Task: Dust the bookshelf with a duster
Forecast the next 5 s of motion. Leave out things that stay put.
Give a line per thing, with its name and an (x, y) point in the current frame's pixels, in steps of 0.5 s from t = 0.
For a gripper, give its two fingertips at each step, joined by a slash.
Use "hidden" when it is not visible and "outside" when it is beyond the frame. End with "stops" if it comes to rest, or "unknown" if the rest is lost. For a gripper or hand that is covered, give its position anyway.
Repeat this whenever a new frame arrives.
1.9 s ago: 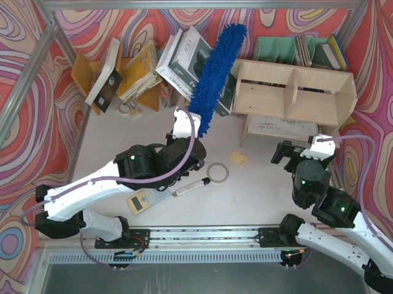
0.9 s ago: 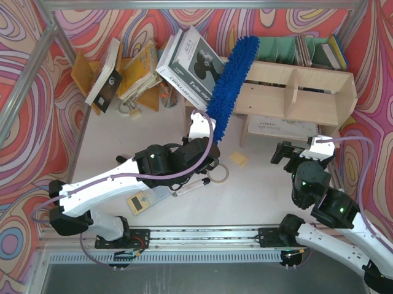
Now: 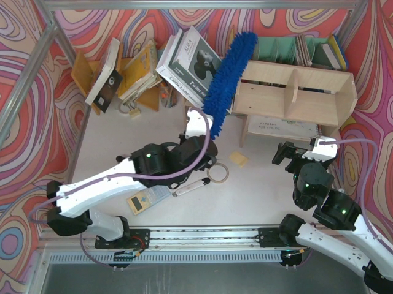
blue fluffy duster: (226, 90) (223, 83) (183, 63) (168, 60) (150, 56) (150, 55) (157, 58) (164, 60) (171, 48) (173, 45) (171, 57)
robot's left gripper: (197, 150)/(204, 152) (198, 149)/(205, 151) (162, 133)/(170, 135) (140, 130)/(148, 132) (132, 133)/(140, 135) (140, 136)/(147, 138) (129, 129)/(137, 132) (138, 132)/(146, 134) (138, 117)/(146, 120) (141, 107)/(149, 110) (117, 128)/(125, 130)

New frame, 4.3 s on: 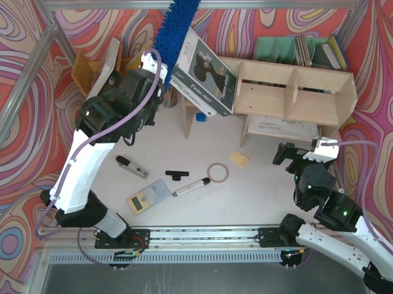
blue fluffy duster: (174, 40) (171, 53) (169, 65) (197, 75) (211, 80) (225, 85) (227, 86) (228, 86) (229, 93) (225, 87) (233, 97)
robot's left gripper: (142, 108)/(150, 110) (120, 118)/(128, 120) (130, 140)/(137, 143) (152, 146)/(158, 151) (164, 140)/(168, 146) (155, 124)/(159, 130) (147, 109)/(152, 114) (163, 123)/(167, 129) (165, 127)/(169, 133) (154, 118)/(159, 124) (171, 134)/(175, 140)

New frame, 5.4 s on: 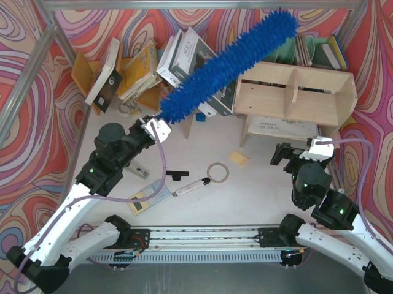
blue fluffy duster: (225, 69) (226, 80) (235, 101) (233, 92) (228, 74) (222, 56) (226, 61) (229, 66) (235, 71) (250, 76) (235, 72)
robot's left gripper: (157, 116)/(162, 121) (161, 125)/(165, 131) (170, 135)/(174, 141) (170, 136)/(173, 141) (165, 125)/(169, 130) (176, 114)/(181, 118) (186, 123)/(193, 126) (203, 128)/(210, 130) (207, 130)/(214, 132) (220, 136)/(227, 138) (209, 132)/(216, 135)

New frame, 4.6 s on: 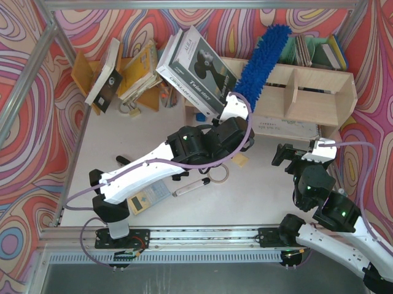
blue fluffy duster: (254, 77) (229, 70) (240, 76) (243, 74) (242, 70) (242, 72) (254, 81) (270, 86) (279, 89) stops
robot's left gripper: (223, 138)/(230, 141) (204, 130)/(211, 133) (215, 136)/(222, 138) (218, 141)/(224, 144) (206, 131)/(213, 134) (211, 132)/(218, 135) (216, 135)/(222, 139) (225, 141)/(231, 145) (225, 142)/(231, 147) (217, 129)/(224, 133) (229, 140)/(234, 145)

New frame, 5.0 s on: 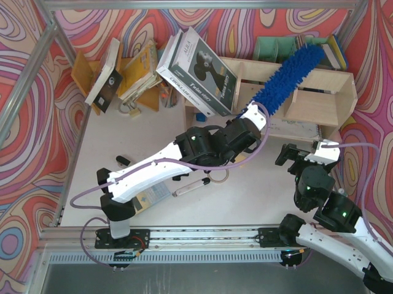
blue fluffy duster: (278, 88) (293, 96) (299, 90) (304, 90) (309, 101) (309, 110) (294, 103) (267, 113) (251, 123) (245, 123) (245, 123)
robot's left gripper: (229, 141)/(235, 145) (233, 148)/(238, 154) (236, 133)/(242, 139) (240, 130)/(245, 136) (246, 138)/(250, 144) (235, 143)/(239, 150) (228, 152)/(233, 158) (215, 178)/(221, 183) (215, 193)/(222, 197) (215, 194)/(222, 197) (218, 200)/(225, 202)

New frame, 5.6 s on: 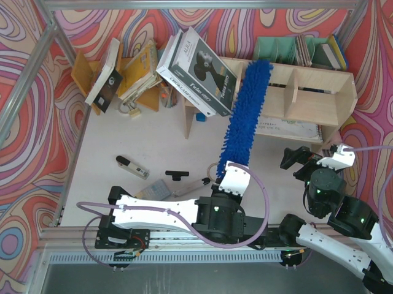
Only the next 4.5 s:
blue fluffy duster: (244, 123) (242, 126) (241, 135) (243, 116) (246, 122) (253, 132) (255, 135) (256, 136) (253, 137) (237, 134)
robot's left gripper: (220, 192)/(228, 195) (216, 194)/(223, 196) (217, 199)/(224, 202) (218, 185)/(226, 187) (220, 187)/(227, 189) (226, 195)/(233, 198) (228, 189)/(235, 192) (227, 191)/(234, 194) (223, 198)/(229, 201) (212, 196)/(219, 199)

